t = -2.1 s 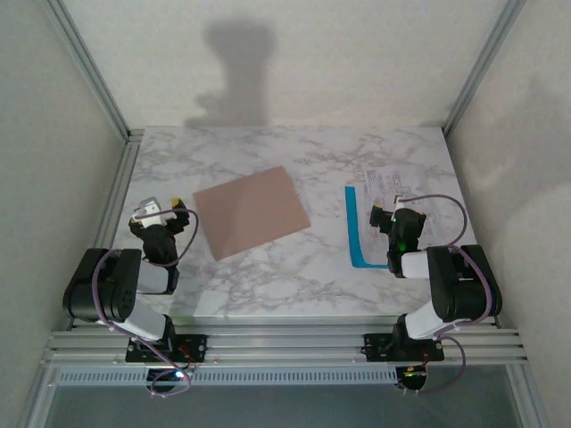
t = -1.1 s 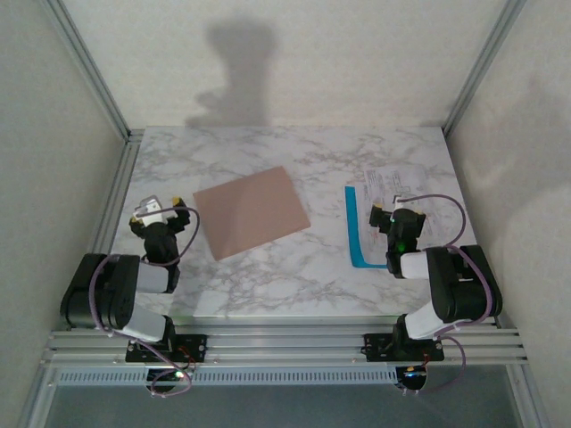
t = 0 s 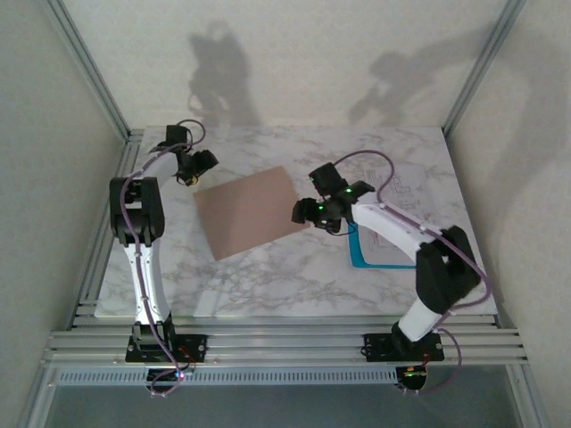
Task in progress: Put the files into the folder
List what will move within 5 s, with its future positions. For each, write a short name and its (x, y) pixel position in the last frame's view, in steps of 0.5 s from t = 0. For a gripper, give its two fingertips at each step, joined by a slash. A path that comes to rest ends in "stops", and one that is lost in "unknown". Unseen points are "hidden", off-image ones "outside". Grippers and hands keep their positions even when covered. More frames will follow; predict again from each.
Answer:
brown folder: (252, 212) (261, 215) (271, 218) (281, 220) stops
robot's left gripper: (199, 177)/(214, 165) (208, 183)/(224, 171) (214, 203)/(229, 192) (239, 236)/(254, 224) (238, 229)/(252, 220) (235, 232)/(249, 223) (242, 238)/(256, 221) (259, 272)/(266, 248) (264, 264)/(267, 245) (265, 264)/(268, 247) (267, 260)/(269, 249)
robot's right gripper: (298, 219)/(320, 225) (280, 230)/(300, 237) (286, 216)/(305, 224) (295, 204)/(313, 213) (305, 212)/(322, 222) (301, 216)/(319, 224) stops

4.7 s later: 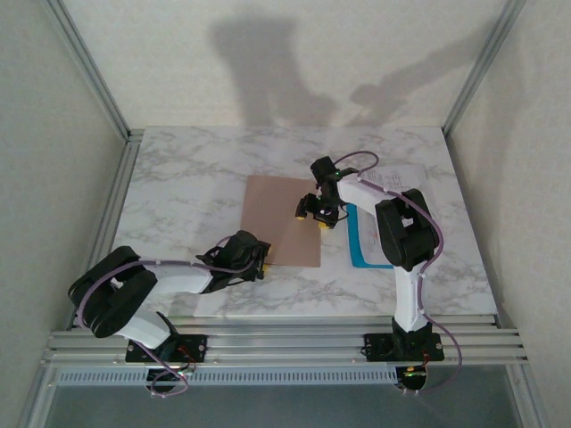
brown folder: (282, 221) (281, 219) (280, 218) (274, 222) (275, 221) (276, 220) (278, 219) (282, 218) (285, 223) (265, 225) (246, 226)
robot's left gripper: (266, 263)/(269, 249) (269, 256)/(270, 248) (266, 249)/(266, 248) (263, 250)/(263, 250) (249, 244)/(261, 218) (286, 218)/(314, 217) (286, 226)/(292, 229) (277, 223)/(278, 223) (253, 218)/(254, 218) (203, 224)/(213, 222) (158, 245)/(171, 234)
robot's right gripper: (301, 219)/(319, 225) (301, 218)/(319, 226) (301, 216)/(317, 226) (303, 218)/(309, 223) (304, 211)/(304, 211) (299, 200)/(299, 200) (298, 199)/(298, 199) (299, 179)/(314, 194) (304, 215)/(308, 219) (296, 233)/(297, 233) (298, 232)/(299, 232)

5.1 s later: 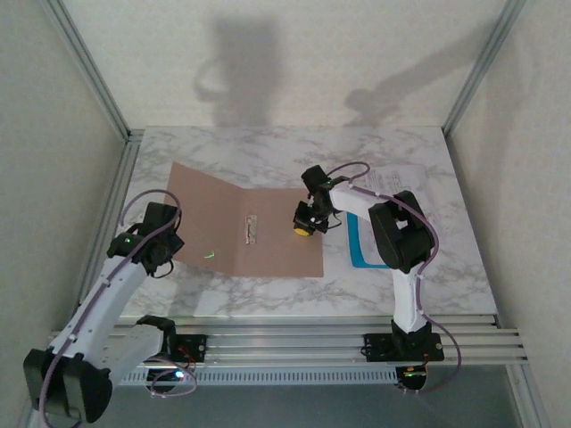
brown folder: (243, 226) (240, 230) (237, 228) (239, 231) (239, 231) (245, 230) (255, 230) (262, 230) (264, 230) (266, 230) (275, 224)
single printed sheet: (401, 205) (401, 205) (401, 205) (401, 205) (401, 205) (401, 205) (396, 205) (392, 204) stops
robot's left gripper: (156, 252)/(169, 241) (155, 268)/(168, 247) (142, 244)/(154, 217) (165, 211)/(178, 194) (248, 233)/(269, 227) (272, 239)/(288, 237) (281, 232)/(295, 232) (298, 230)/(311, 230) (303, 222)/(324, 224) (256, 205)/(276, 200) (272, 214)/(286, 212)
robot's right gripper: (299, 231)/(300, 232) (299, 230)/(301, 231) (298, 223)/(301, 224) (305, 214)/(309, 216) (390, 199)/(397, 209) (405, 209)/(412, 219) (396, 222)/(403, 231) (390, 221)/(397, 230) (388, 220)/(396, 229) (409, 215)/(418, 230) (414, 225)/(425, 240)

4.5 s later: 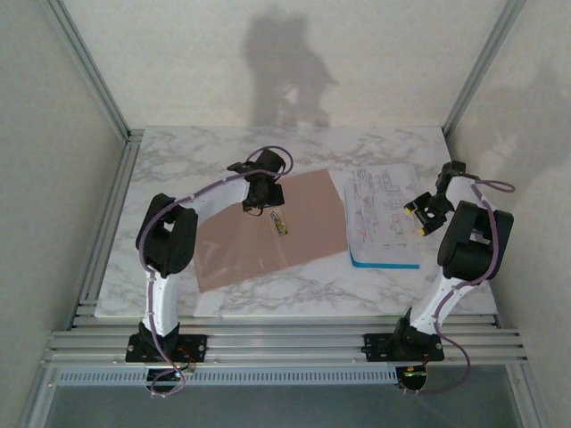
brown folder: (265, 230) (275, 225) (284, 219) (290, 216) stops
single printed sheet: (391, 204) (389, 204) (387, 204) (381, 203) (367, 201) (354, 199) (352, 198) stops
stack of printed papers: (385, 218) (383, 218) (382, 218) (376, 216) (364, 214) (350, 213) stops
blue sheet: (381, 226) (381, 226) (381, 226) (376, 224) (364, 221) (350, 220) stops
robot's left gripper: (256, 204)/(277, 200) (272, 214)/(286, 212) (289, 207)/(301, 207) (298, 205)/(310, 205) (297, 205)/(310, 204) (297, 197)/(314, 194) (319, 193)/(338, 189) (322, 204)/(339, 200) (323, 209)/(337, 207) (331, 210)/(338, 209) (330, 212)/(330, 212)
robot's right gripper: (409, 215)/(418, 229) (415, 224)/(425, 239) (410, 229)/(420, 243) (399, 228)/(410, 241) (383, 227)/(395, 239) (366, 227)/(378, 239) (375, 206)/(382, 214) (372, 215)/(379, 222) (372, 216)/(379, 223) (371, 216)/(379, 223) (372, 203)/(383, 215)

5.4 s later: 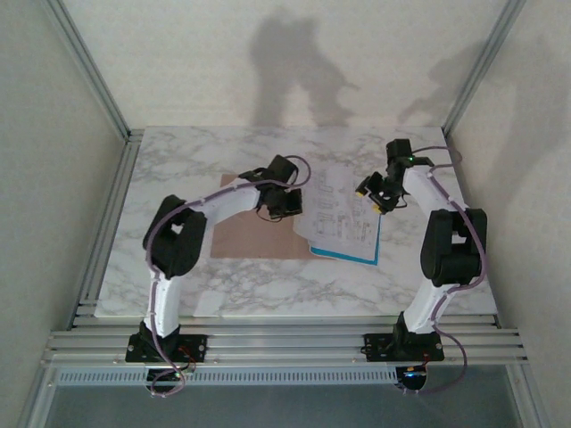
single printed sheet: (336, 202) (293, 205) (290, 206) (287, 207) (286, 207) (285, 207) (291, 202) (298, 184) (288, 175) (274, 176) (274, 187)
robot's left gripper: (298, 211)/(299, 211) (264, 223)/(264, 223) (259, 225)/(259, 225) (259, 225)/(260, 224) (259, 225)/(260, 225) (259, 225)/(260, 225) (249, 226)/(264, 222) (212, 232)/(216, 229) (210, 251)/(210, 250) stops
robot's right gripper: (360, 196)/(373, 207) (328, 199)/(340, 209) (308, 203)/(321, 211) (303, 205)/(312, 212) (299, 215)/(308, 221) (297, 220)/(301, 223) (308, 222)/(308, 222) (317, 197)/(317, 197) (303, 191)/(303, 191) (287, 197)/(287, 197) (288, 206)/(288, 206)

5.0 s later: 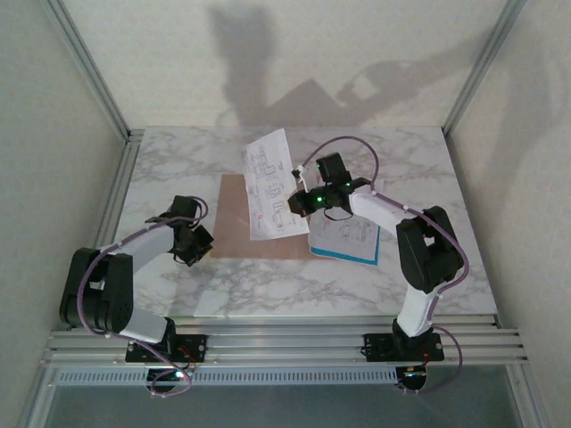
single printed sheet: (274, 187) (277, 202) (271, 207) (265, 210) (257, 212) (254, 211) (254, 211) (256, 206) (252, 209) (248, 212) (249, 213)
robot's right gripper: (288, 206)/(288, 206) (292, 219)/(292, 219) (288, 221)/(288, 221) (281, 225)/(281, 225) (273, 229)/(273, 229) (271, 227)/(271, 227) (273, 227)/(273, 227) (272, 221)/(272, 221) (268, 225)/(268, 225) (266, 228)/(266, 228) (266, 230)/(266, 230)

